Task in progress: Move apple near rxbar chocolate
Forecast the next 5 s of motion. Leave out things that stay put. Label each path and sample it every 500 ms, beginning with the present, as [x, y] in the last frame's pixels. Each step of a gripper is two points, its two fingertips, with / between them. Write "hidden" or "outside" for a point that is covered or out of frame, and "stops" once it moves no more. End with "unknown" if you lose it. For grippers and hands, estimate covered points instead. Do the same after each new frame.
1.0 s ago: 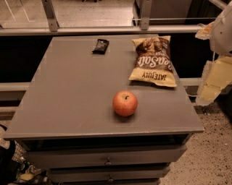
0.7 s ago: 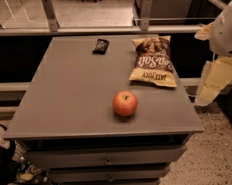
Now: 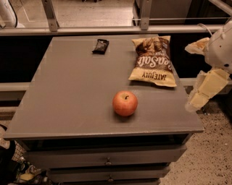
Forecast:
red apple: [125, 103] [125, 103] [125, 103] [125, 103] [125, 103] [125, 101] [124, 101] [124, 98] [127, 90] [132, 69] [136, 49]
robot gripper with yellow fingers: [189, 109]/[186, 49] [163, 112]/[164, 58] [144, 114]/[146, 64] [133, 119]/[136, 71] [127, 124]/[128, 78] [120, 116]/[122, 86] [118, 113]/[119, 90] [118, 109]/[119, 87] [120, 102]/[122, 79] [124, 78]/[126, 60] [128, 55]/[130, 41]

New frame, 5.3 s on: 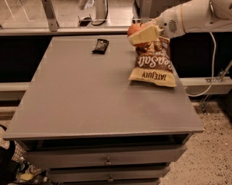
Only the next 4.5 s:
red apple: [140, 35] [136, 32] [133, 30] [126, 31] [118, 32] [114, 38] [113, 42] stops
robot gripper with yellow fingers: [130, 40]/[133, 28] [127, 37]/[130, 26] [124, 34]/[127, 23] [117, 34]/[120, 25] [109, 35]/[113, 27] [105, 41]/[108, 33] [105, 44]/[108, 37] [106, 46]/[109, 38] [104, 47]/[109, 38] [102, 50]/[108, 37]

